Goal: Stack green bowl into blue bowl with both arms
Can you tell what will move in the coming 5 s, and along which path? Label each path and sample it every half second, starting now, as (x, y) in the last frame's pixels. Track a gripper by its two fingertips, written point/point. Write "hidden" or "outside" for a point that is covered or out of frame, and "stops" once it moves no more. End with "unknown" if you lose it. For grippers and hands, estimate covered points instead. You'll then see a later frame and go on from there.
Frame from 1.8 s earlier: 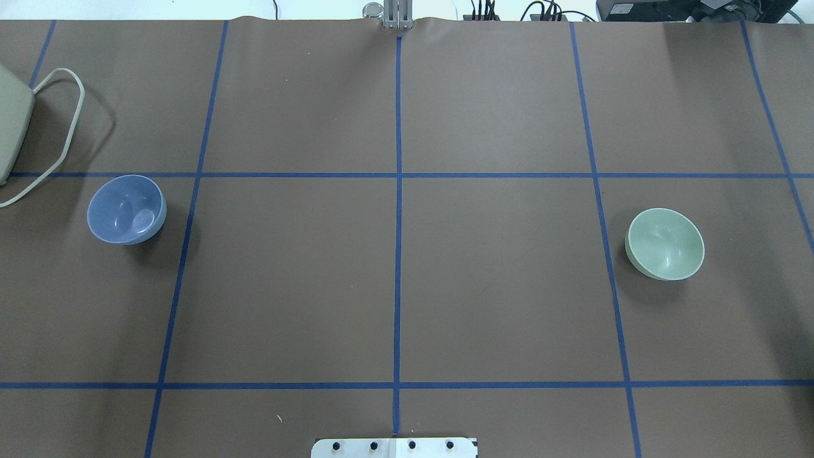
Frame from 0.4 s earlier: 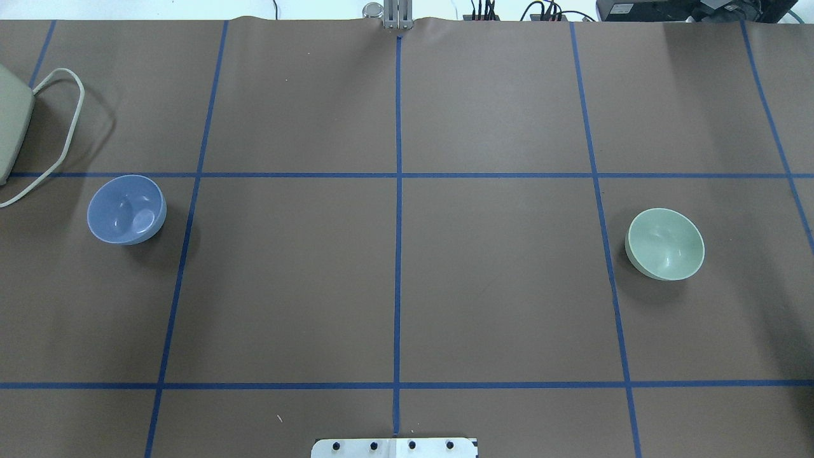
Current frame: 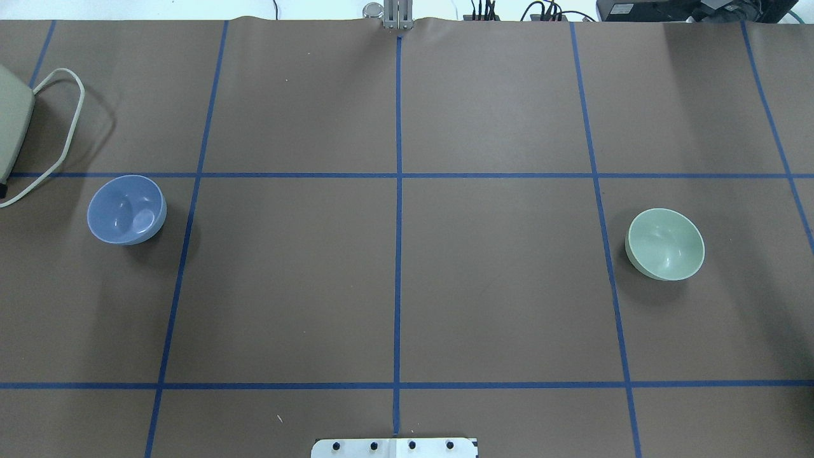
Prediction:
blue bowl: (126, 210) (126, 210) (126, 210) (126, 210) (126, 210) (130, 208) (135, 205) (144, 201) (180, 194) (217, 186) (255, 179)
robot's left gripper: outside (23, 182)/(69, 180) (49, 189)/(93, 189) (83, 200)/(123, 197) (88, 203)/(124, 201) (93, 208)/(120, 206) (102, 209)/(114, 208) (110, 206)/(112, 206) (124, 202)/(126, 202) (145, 191)/(147, 190) (227, 201)/(229, 200)
robot's right gripper: outside (790, 194)/outside (757, 214)/(796, 206) (752, 222)/(790, 212) (744, 232)/(781, 222) (725, 237)/(757, 228) (716, 235)/(739, 228) (704, 237)/(725, 229) (692, 237)/(713, 229) (680, 245)/(698, 236) (681, 244)/(691, 239)

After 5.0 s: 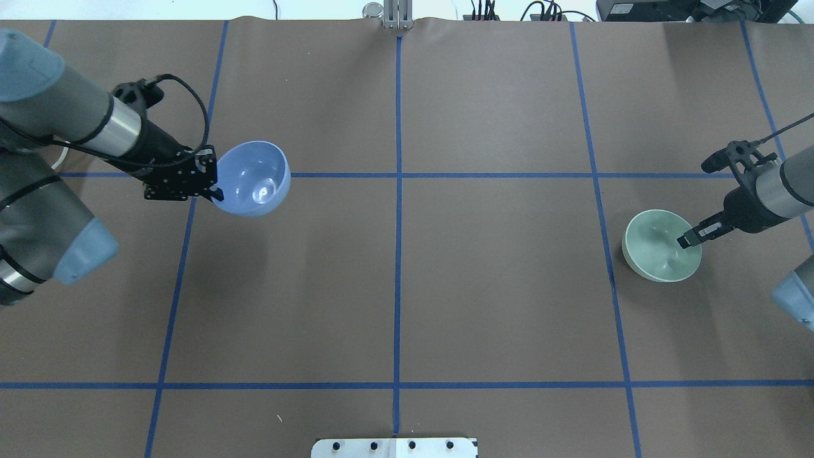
blue bowl: (251, 178) (316, 193) (359, 211) (387, 223) (401, 228) stops
green bowl: (661, 246) (662, 250) (659, 242) (628, 214) (568, 198) (517, 200) (475, 196) (442, 205) (417, 216) (409, 228) (401, 227)
robot's left gripper: (221, 199)/(223, 198) (286, 217)/(288, 216) (323, 228)/(325, 227) (349, 242)/(351, 241) (364, 244)/(366, 243) (367, 246)/(370, 245) (351, 243)/(378, 232) (302, 221)/(348, 205) (247, 204)/(293, 189) (231, 204)/(277, 190) (231, 205)/(277, 190)
robot's right gripper: (681, 244)/(691, 239) (686, 242)/(687, 241) (682, 234)/(684, 233) (660, 209)/(661, 209) (595, 196)/(597, 196) (546, 202)/(548, 202) (513, 196)/(515, 196) (477, 203)/(479, 203) (451, 214)/(453, 213) (445, 223)/(447, 223) (435, 220)/(437, 220)

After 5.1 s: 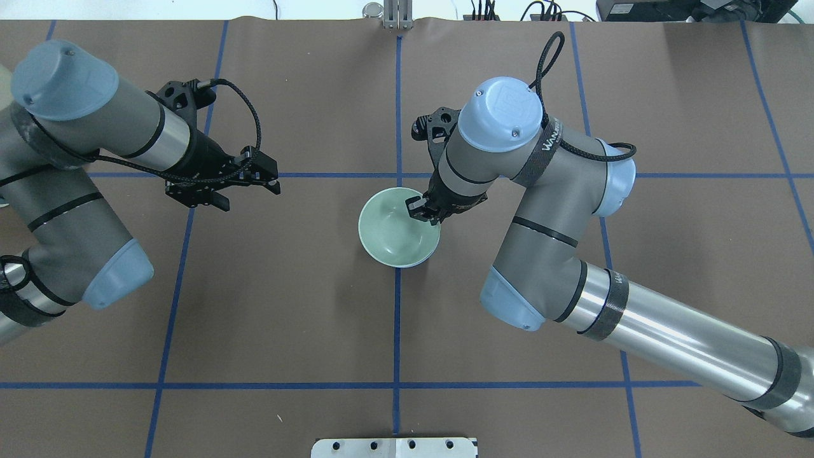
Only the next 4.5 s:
robot's left gripper: (230, 205)/(277, 190) (230, 205)/(277, 190) (217, 205)/(263, 191) (143, 204)/(189, 199) (36, 200)/(80, 202) outside outside outside outside outside
robot's right gripper: (434, 220)/(436, 219) (421, 218)/(450, 211) (456, 174)/(503, 169) (572, 128)/(621, 129) (687, 148)/(737, 145) (794, 179)/outside outside outside outside outside

